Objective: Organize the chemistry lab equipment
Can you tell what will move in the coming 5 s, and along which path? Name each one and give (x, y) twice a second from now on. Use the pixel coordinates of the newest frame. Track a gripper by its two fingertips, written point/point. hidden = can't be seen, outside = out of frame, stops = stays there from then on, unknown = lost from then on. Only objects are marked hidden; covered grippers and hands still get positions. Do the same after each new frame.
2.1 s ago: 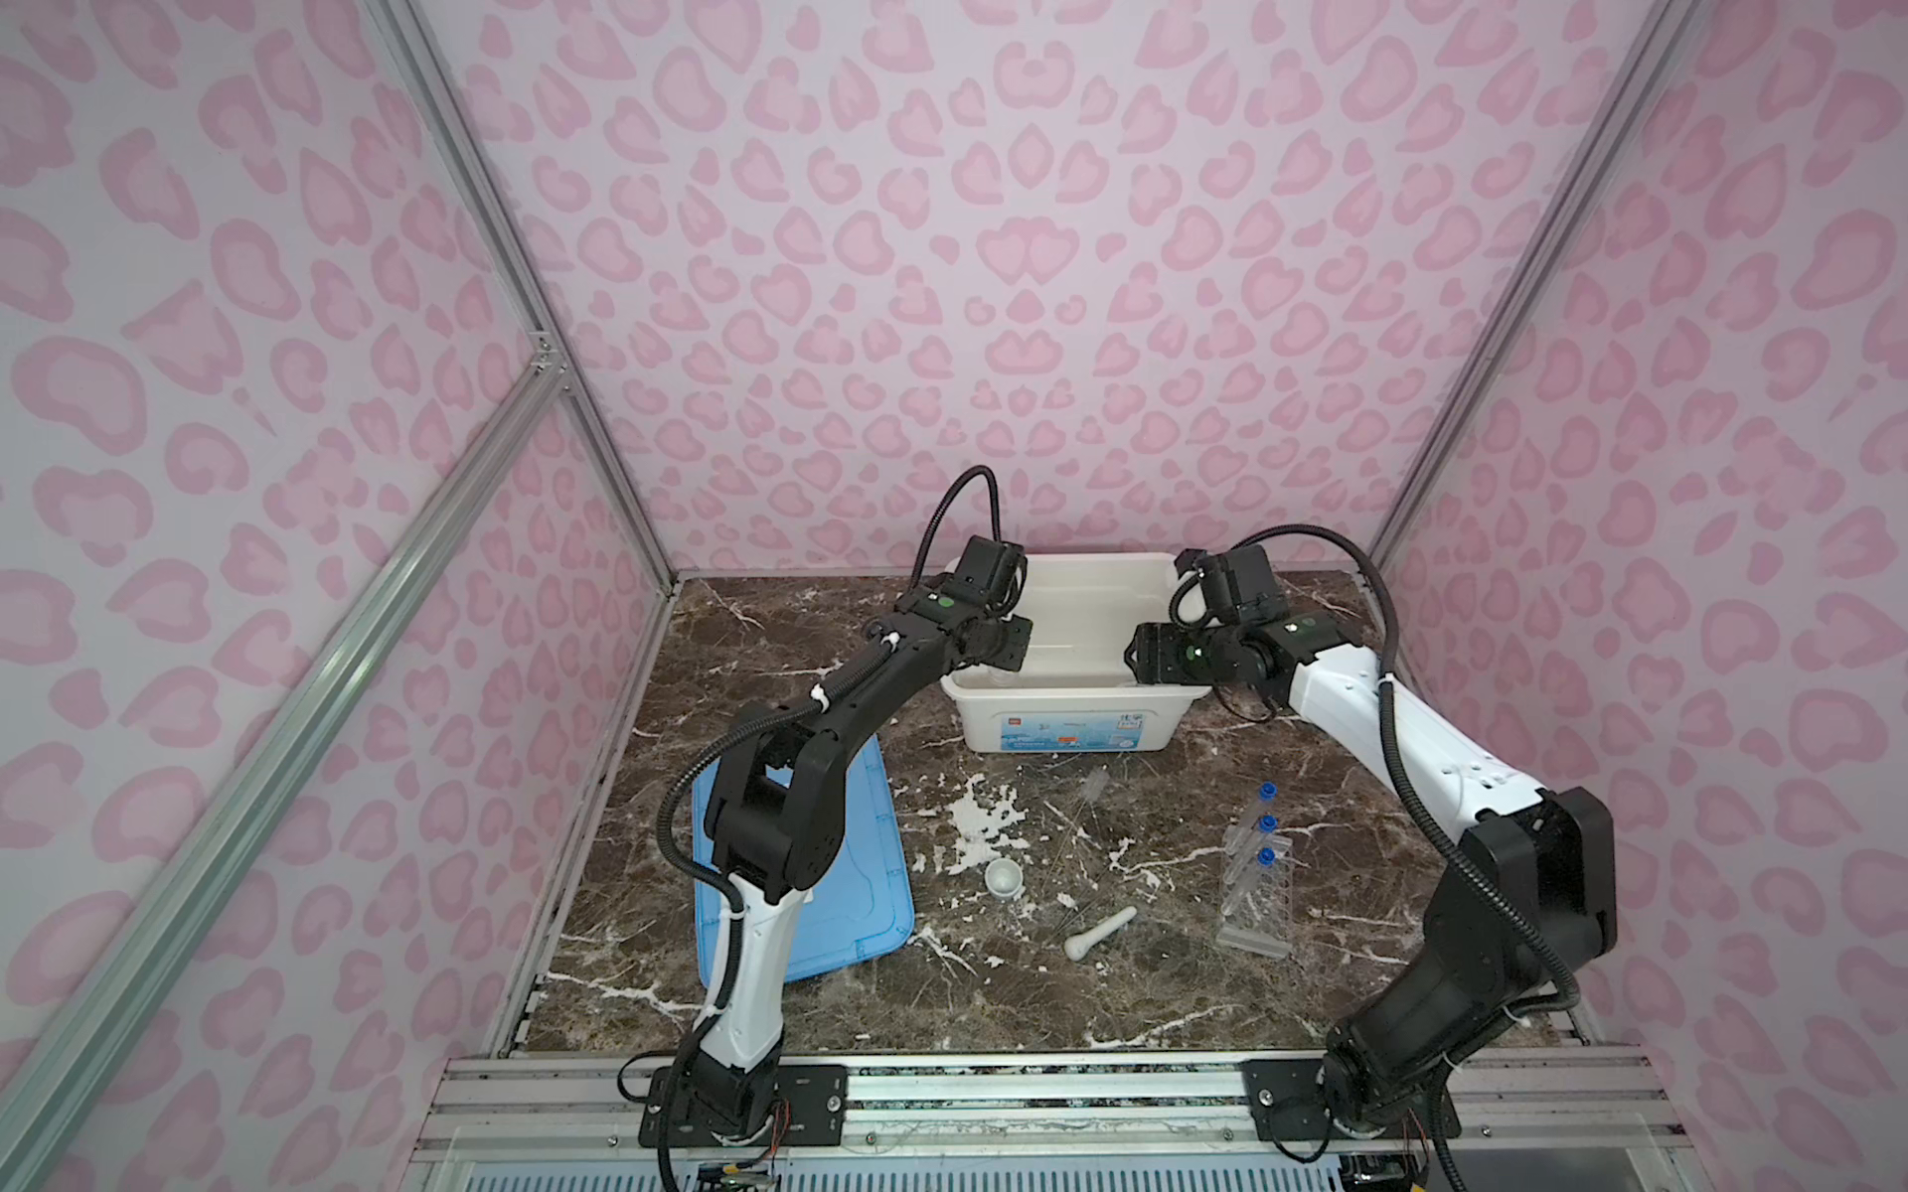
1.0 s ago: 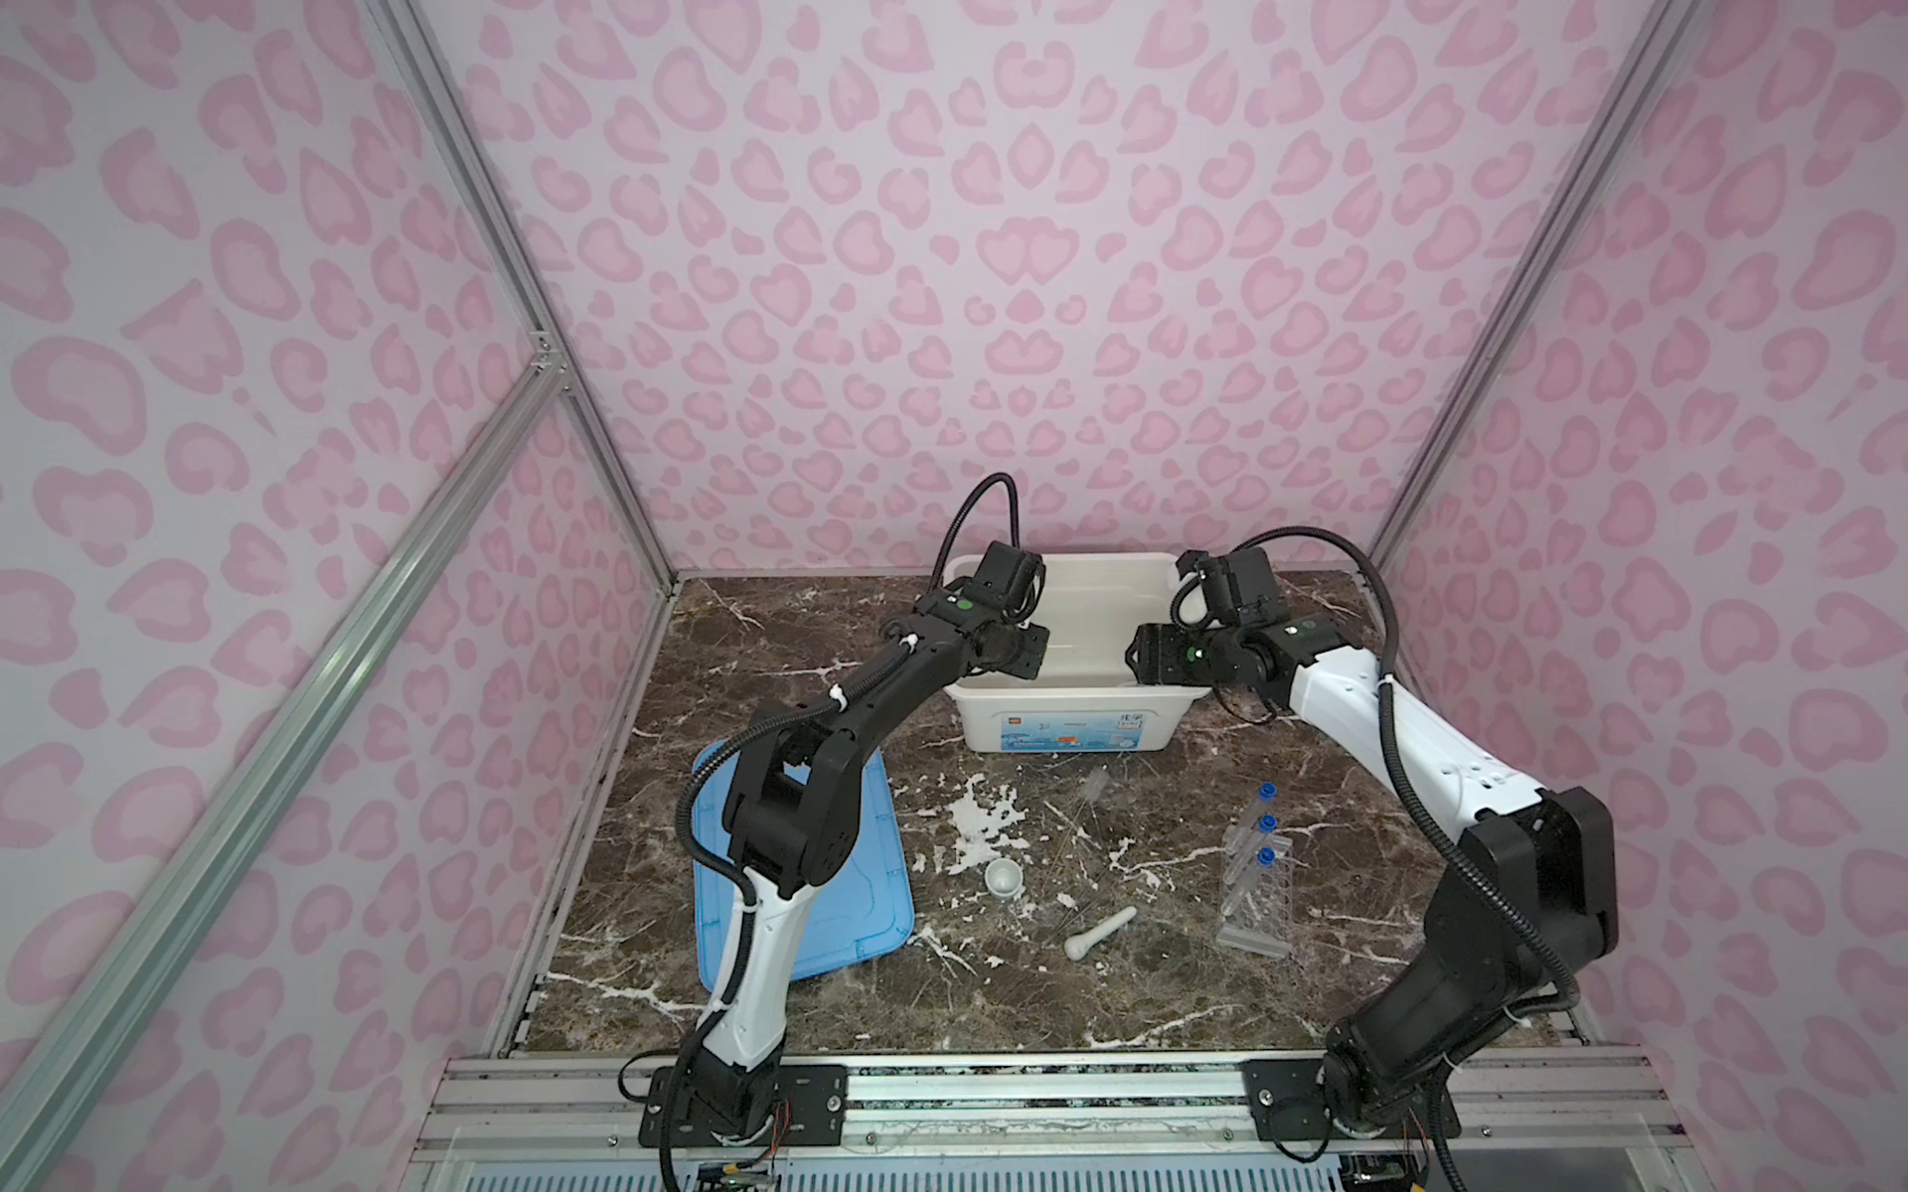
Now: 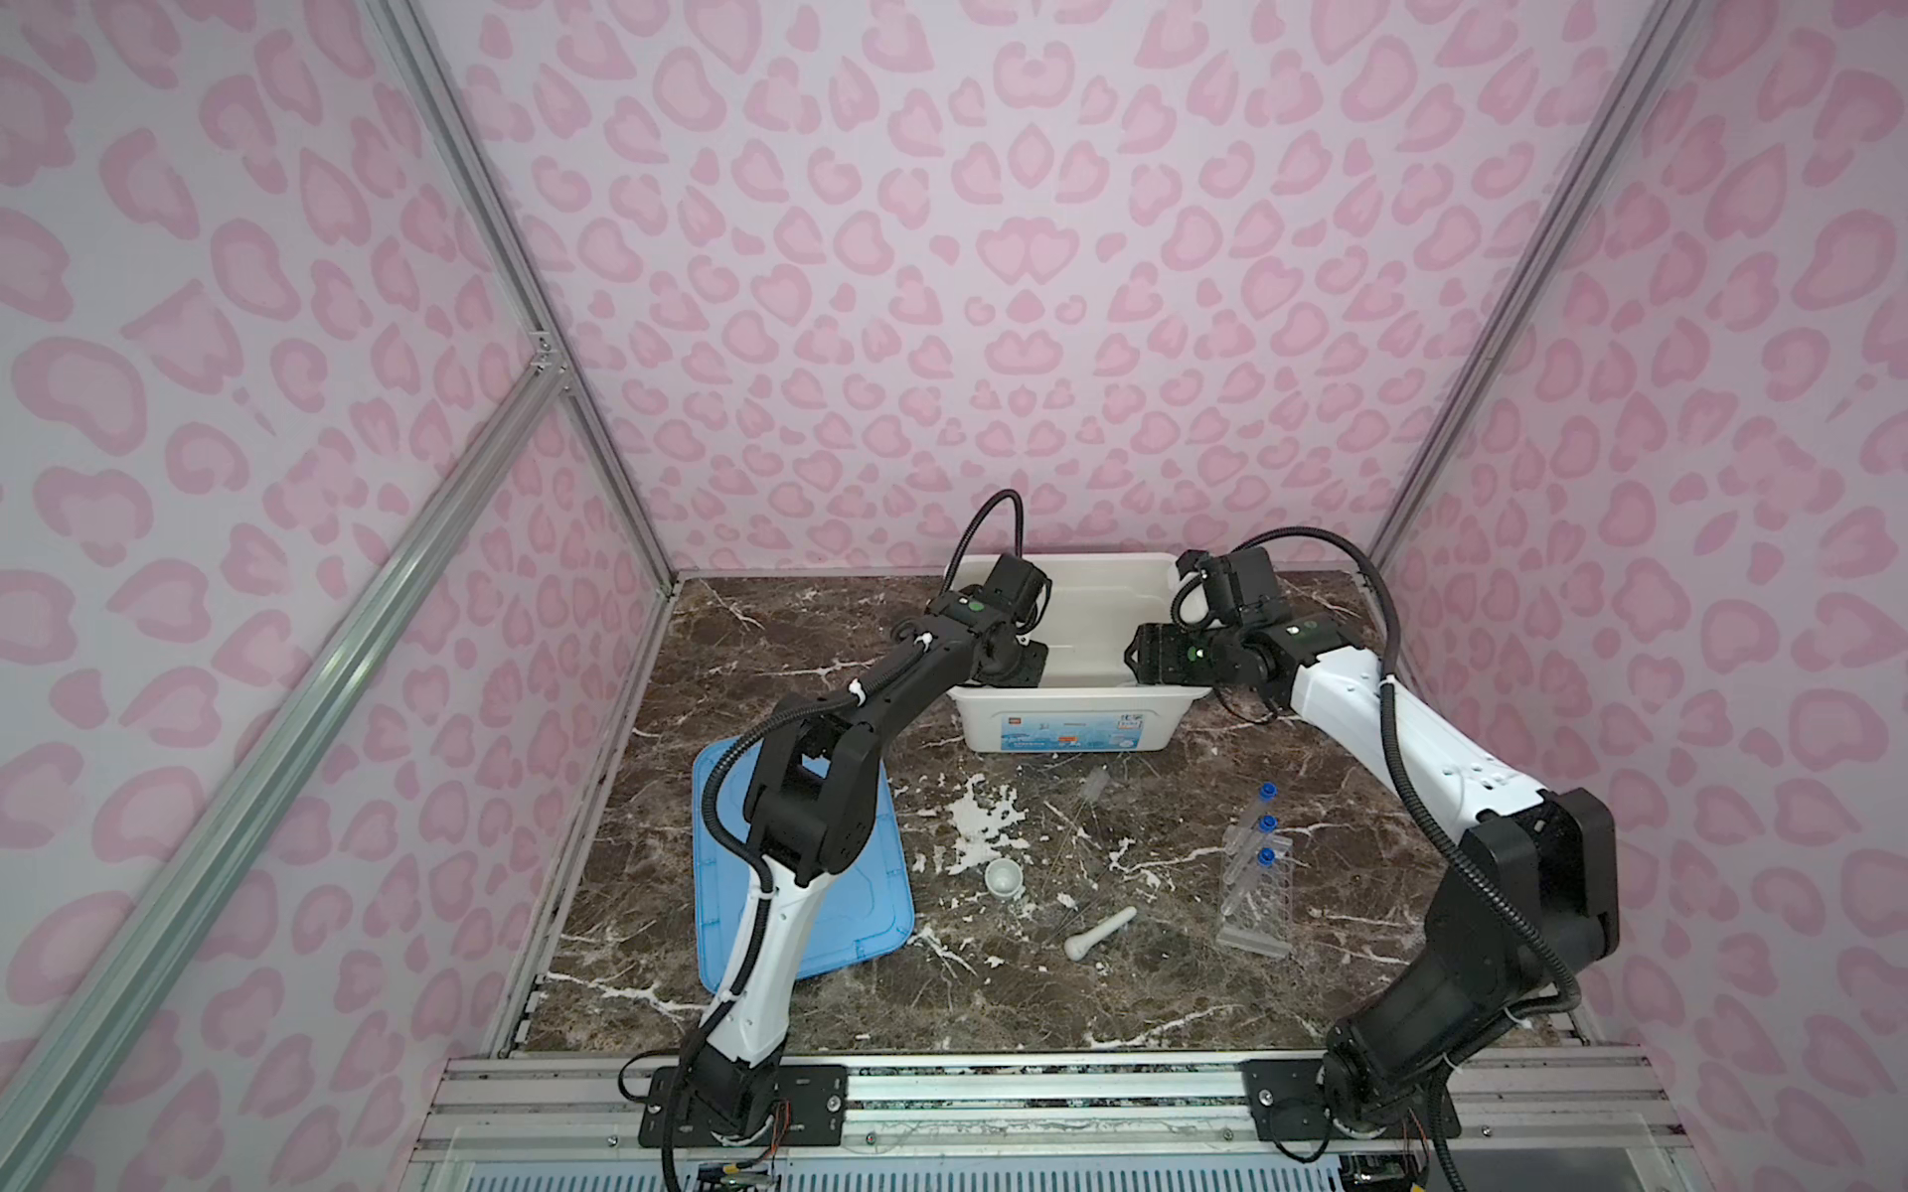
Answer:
white pestle: (1100, 933) (1100, 933) (1100, 933) (1100, 933) (1100, 933) hidden hidden hidden hidden hidden (1163, 852)
robot's left gripper: (1007, 670)/(1029, 676) (997, 666)/(1037, 678) (990, 627)/(1057, 647) (988, 596)/(1060, 625) (1022, 706)/(1081, 764) (1090, 862)/(1122, 928) (1101, 901)/(1120, 942) (1097, 925)/(1110, 954) (1095, 932)/(1105, 954) (1098, 934)/(1104, 946) (1115, 908)/(1121, 919)
robot's right gripper: (1128, 657)/(1179, 659) (1128, 656)/(1180, 659) (1135, 651)/(1187, 653) (1145, 655)/(1198, 658) (1168, 649)/(1223, 654) (1179, 649)/(1235, 654) (1184, 655)/(1240, 660) stops

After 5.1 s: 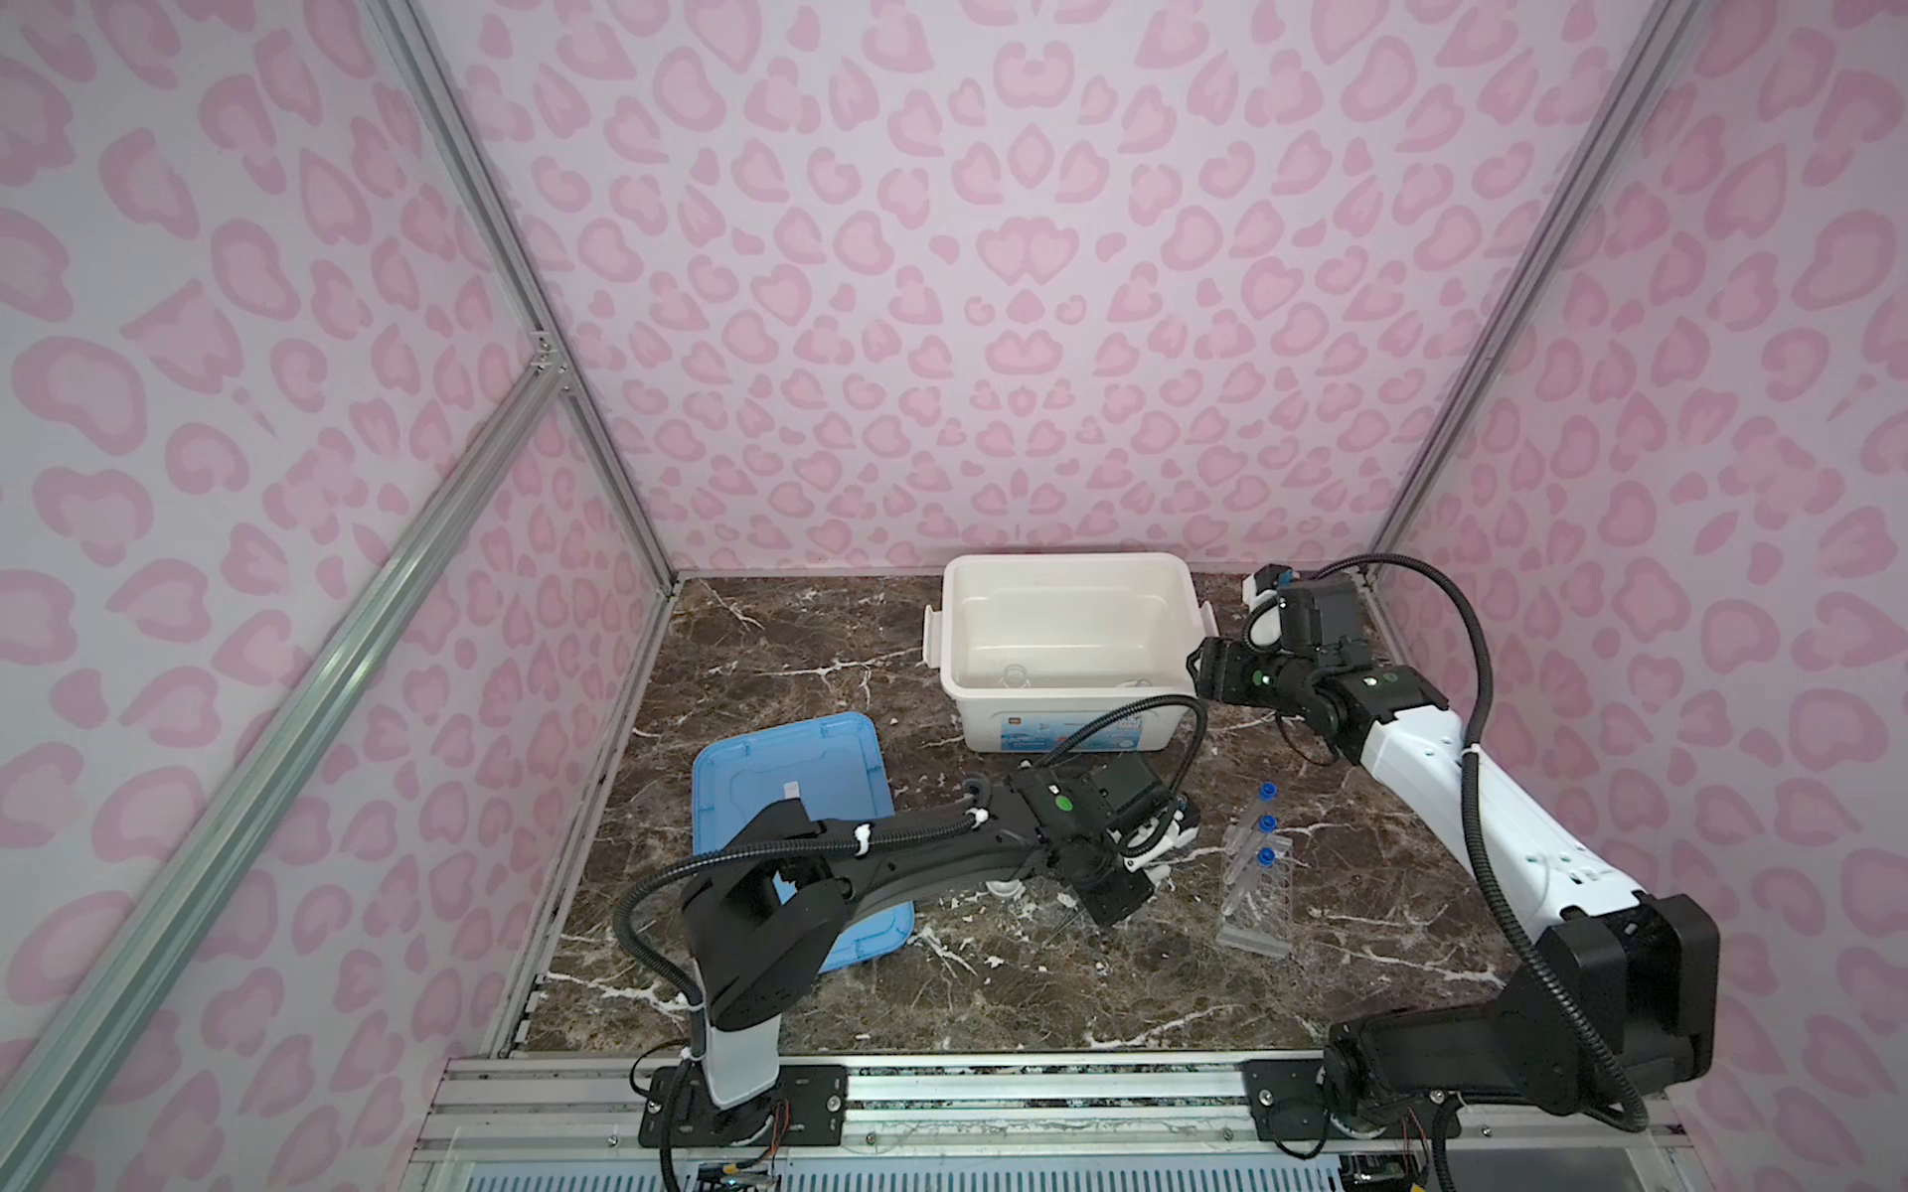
white pestle: (1163, 852) (1130, 724) (1082, 629) hidden hidden hidden hidden hidden hidden hidden hidden
robot's left gripper: (1124, 888)/(1131, 899) (1110, 769)/(1119, 778) (1064, 627)/(1074, 632) (1052, 650)/(1061, 654) (1044, 670)/(1053, 674) (1039, 666)/(1048, 669) (1030, 679)/(1039, 682) (1023, 687)/(1035, 690) (1017, 684)/(1041, 689) (1003, 644)/(1057, 655) (972, 603)/(1043, 630)

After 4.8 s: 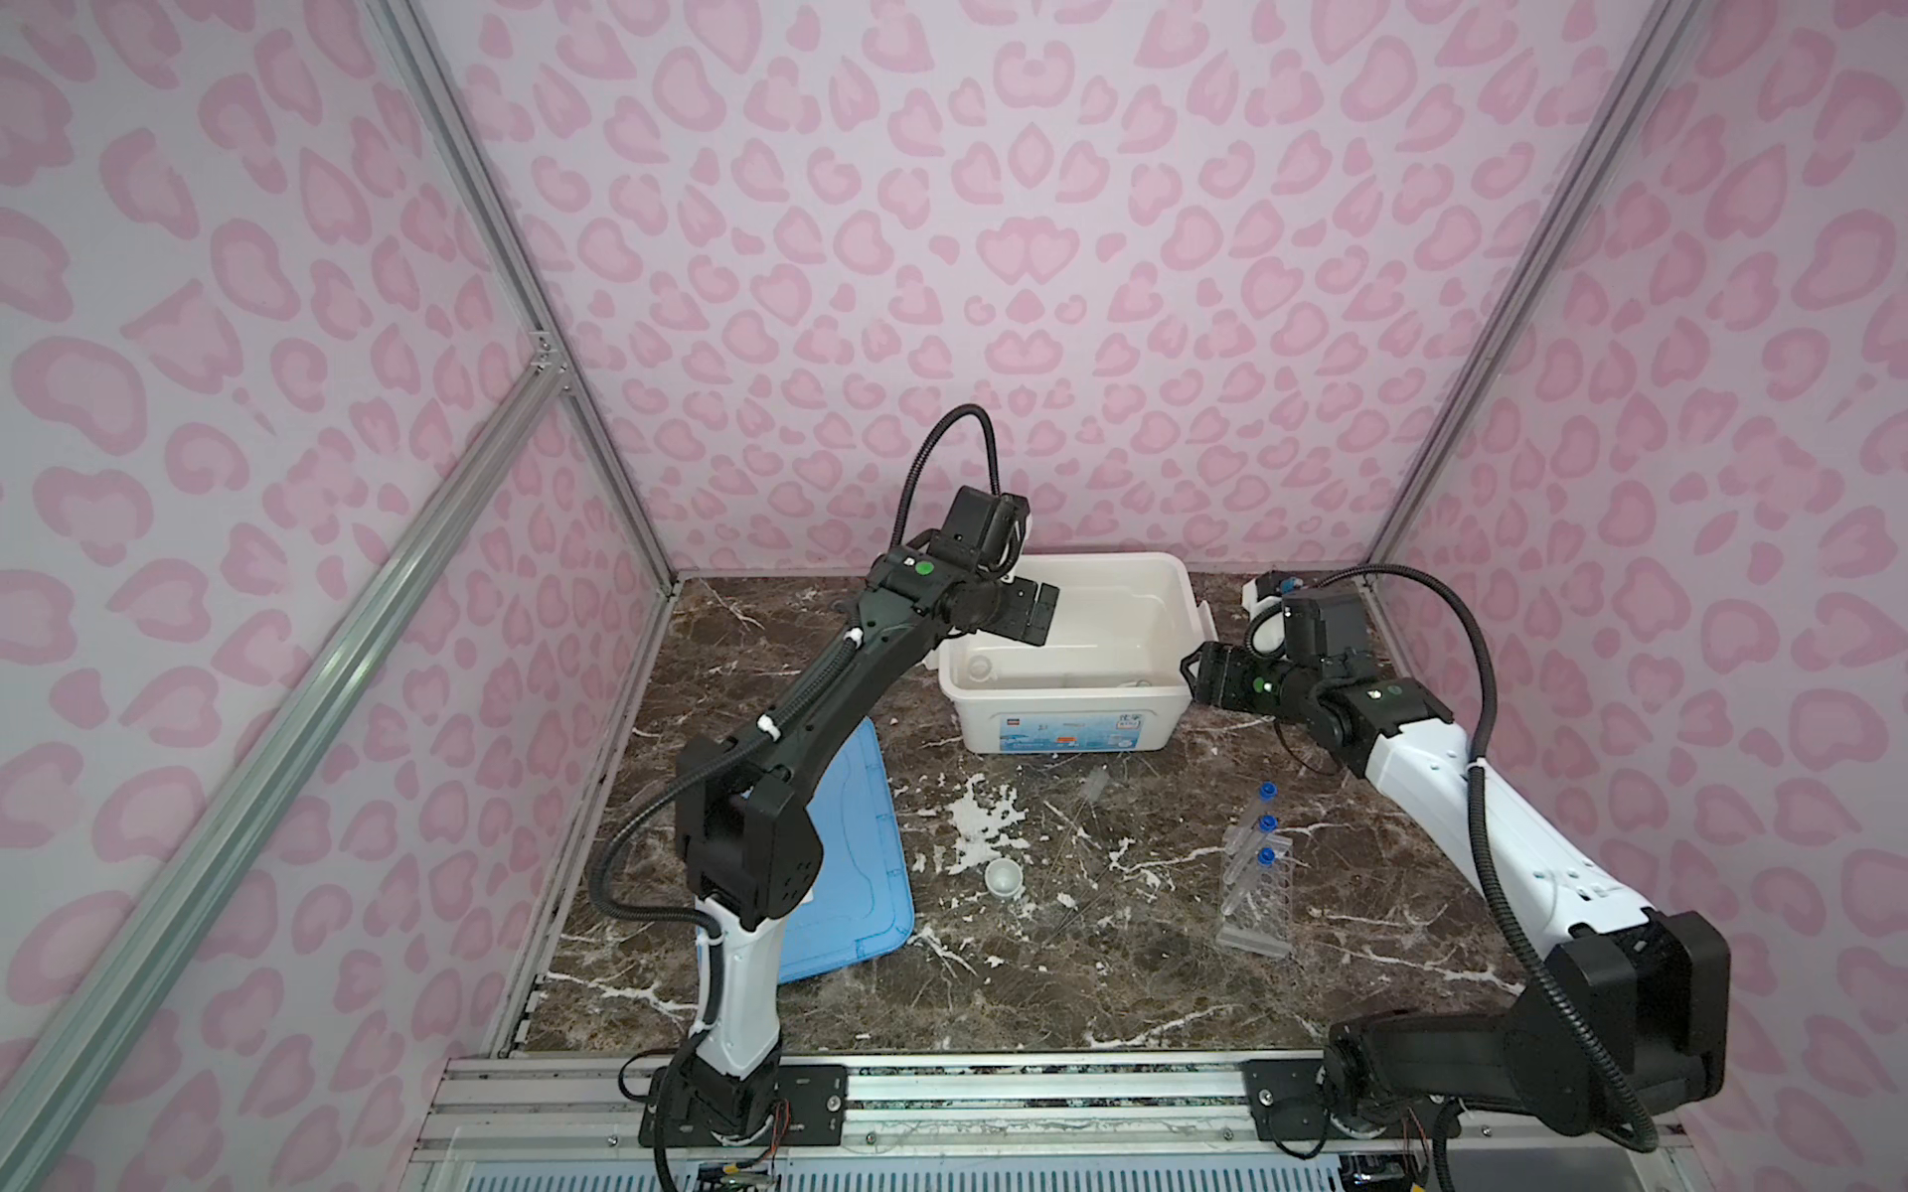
clear graduated cylinder: (1079, 799) (1079, 799) (1079, 799) (1079, 799) (1079, 799) hidden hidden (1088, 802) (1110, 788) (1103, 746) (1091, 715)
robot's left gripper: (980, 596)/(1050, 616) (968, 653)/(1041, 689) (1012, 755)/(1067, 785) (1036, 822)/(1070, 841) (1049, 843)/(1071, 855) (1055, 850)/(1066, 857) (1063, 851)/(1065, 852) (1066, 853)/(1067, 854) (1087, 833)/(1088, 833) (1092, 782)/(1093, 782) (1060, 664)/(1061, 665)

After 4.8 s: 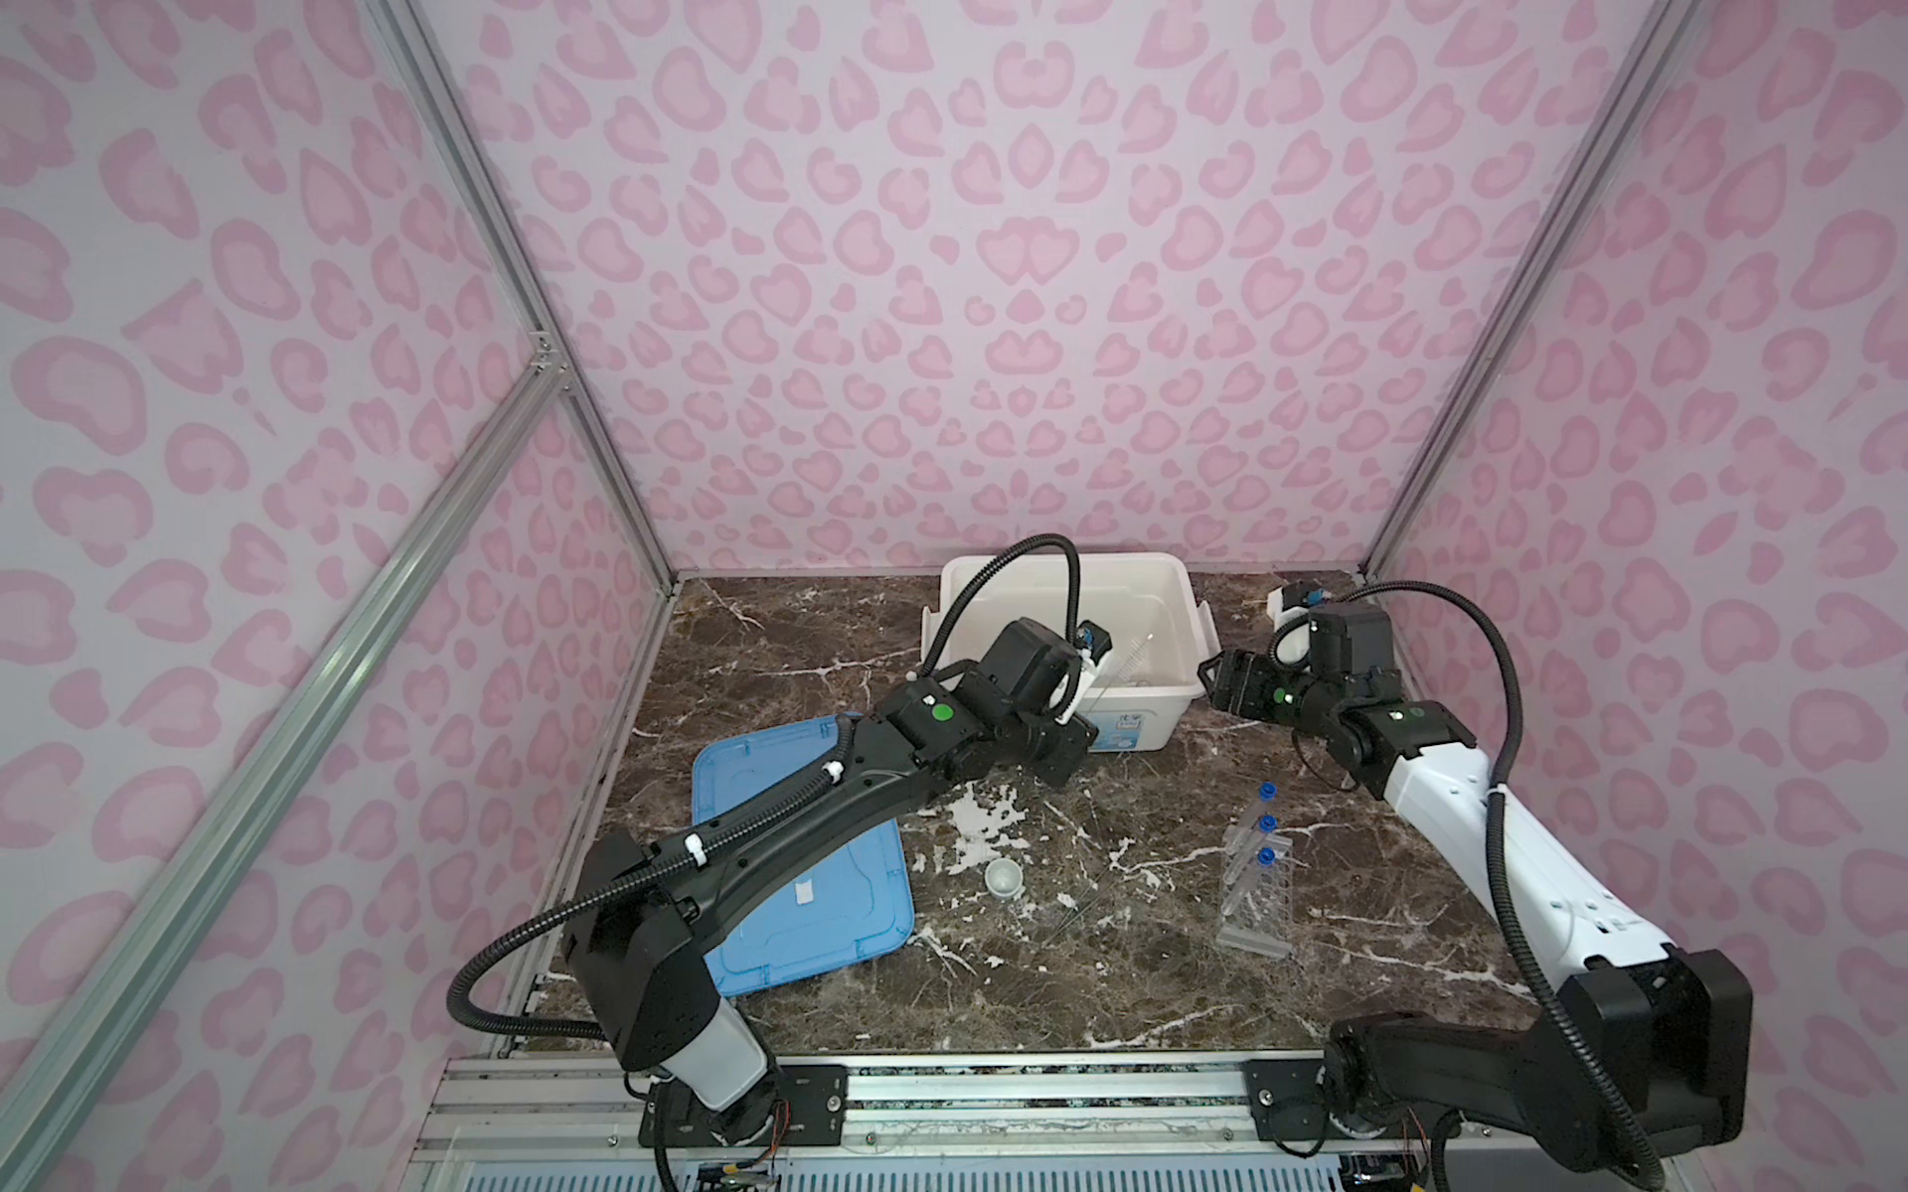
clear graduated cylinder: (1091, 715) hidden hidden hidden hidden hidden hidden hidden (1058, 673) stops
robot's left gripper: (1076, 728)/(1077, 729) (1057, 638)/(1058, 638) (1060, 640)/(1061, 640) (1058, 664)/(1059, 665) (1055, 669)/(1057, 670) (1046, 672)/(1061, 685) (1048, 666)/(1085, 692) (1046, 617)/(1099, 649) (1020, 593)/(1083, 628) (957, 752)/(1026, 789) (969, 848)/(1032, 877)
robot's right gripper: (1201, 669)/(1254, 681) (1192, 676)/(1240, 686) (1181, 675)/(1228, 684) stops

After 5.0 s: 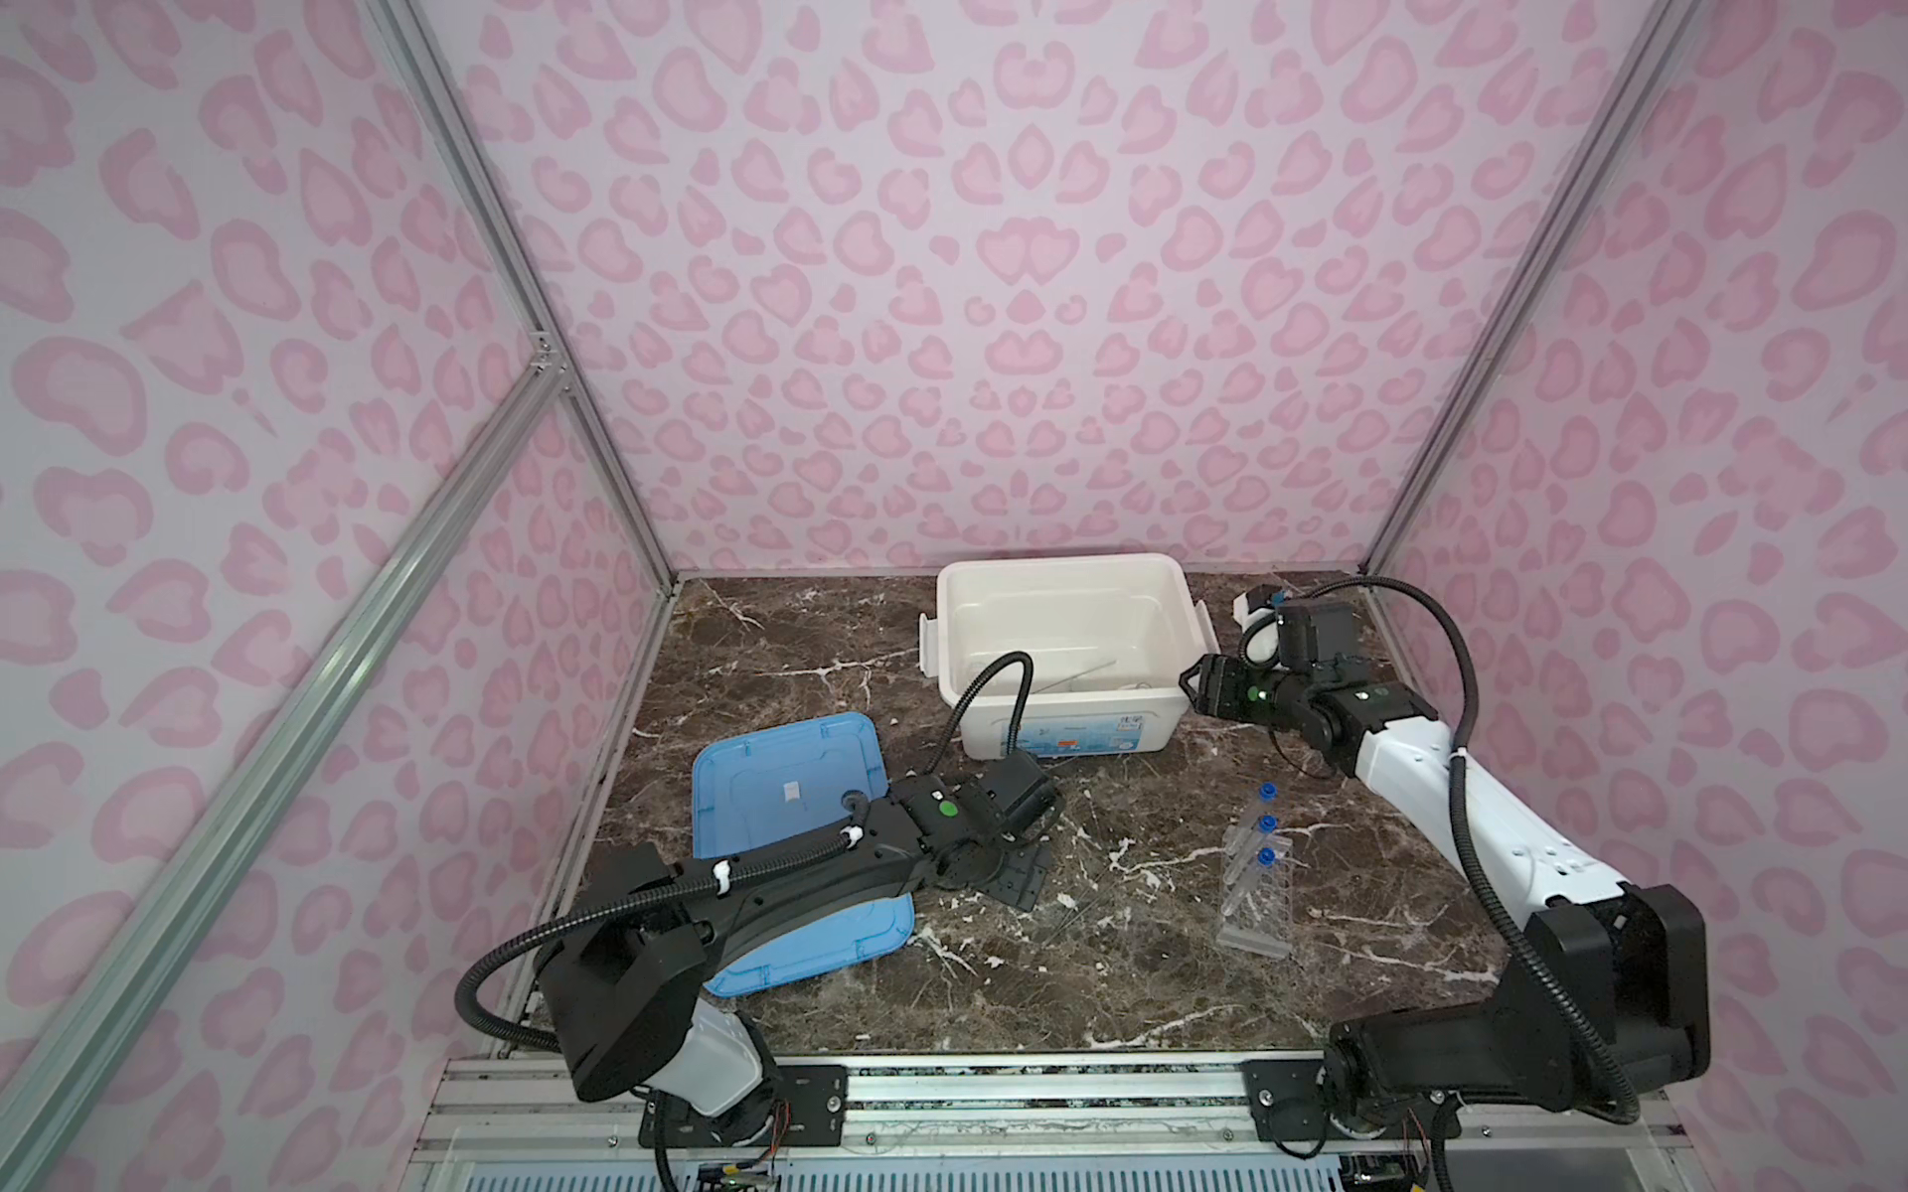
robot's left gripper: (970, 849)/(1032, 877) (978, 867)/(1030, 892) (976, 870)/(1029, 898) (978, 868)/(1031, 897) (979, 869)/(1028, 896) (984, 872)/(1025, 895) (988, 874)/(1021, 893) (1006, 843)/(1040, 861) (1021, 732)/(1058, 748) (986, 654)/(1022, 664) (1000, 620)/(1033, 629)

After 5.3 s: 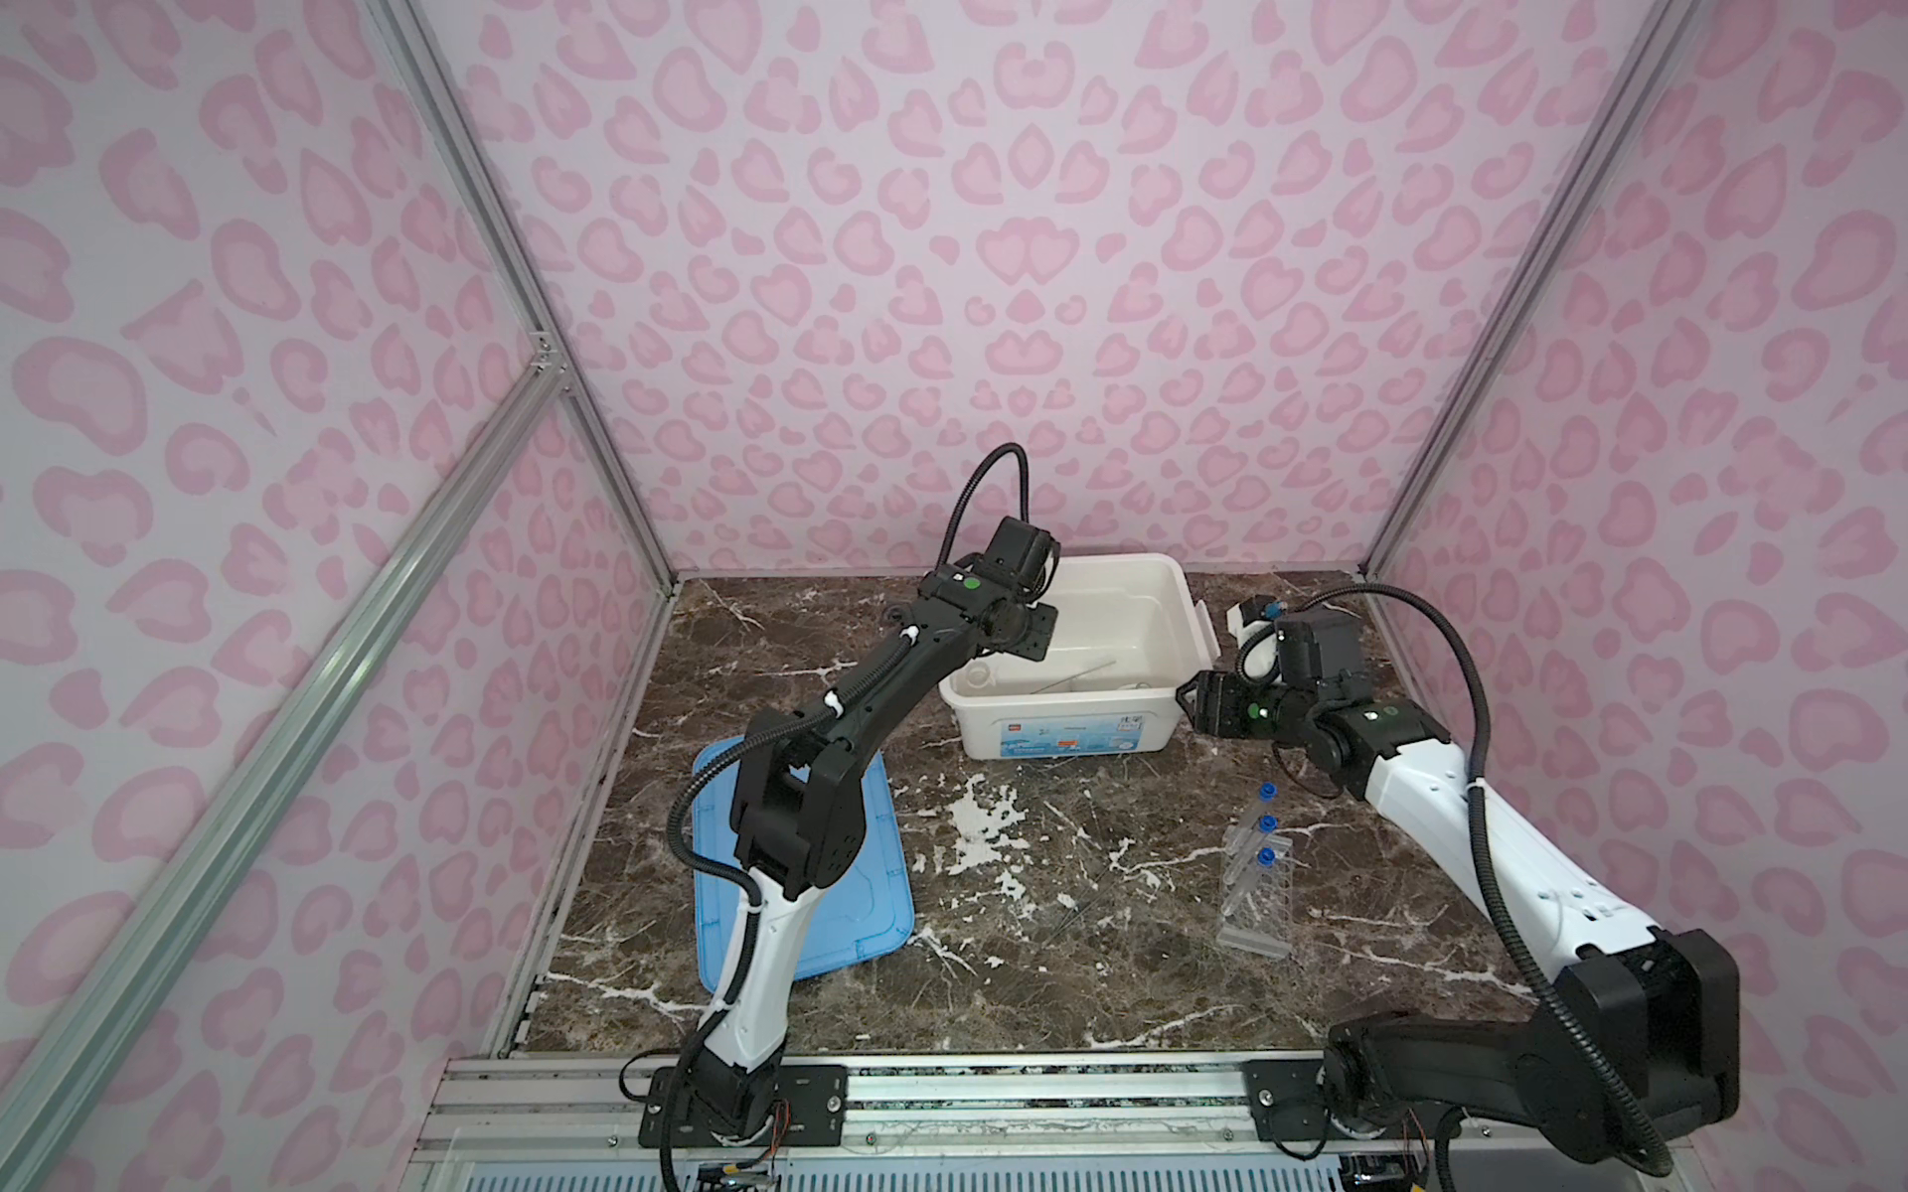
robot's left gripper: (1010, 624)/(1041, 633) (1008, 641)/(1037, 651) (1000, 651)/(1029, 661) (998, 667)/(1027, 677) (995, 669)/(1031, 682) (991, 665)/(1045, 684) (993, 657)/(1053, 677) (994, 663)/(1054, 681) (993, 663)/(1053, 680) (994, 665)/(1054, 681) (993, 682)/(1052, 697)
robot's right gripper: (1177, 695)/(1223, 697) (1177, 697)/(1223, 699) (1176, 701)/(1222, 703) (1175, 705)/(1221, 706) (1174, 705)/(1220, 705) (1165, 706)/(1216, 695) (1125, 774)/(1166, 731) (1109, 824)/(1138, 772) (1102, 859)/(1121, 803) (1084, 903)/(1091, 846) (1076, 923)/(1077, 872)

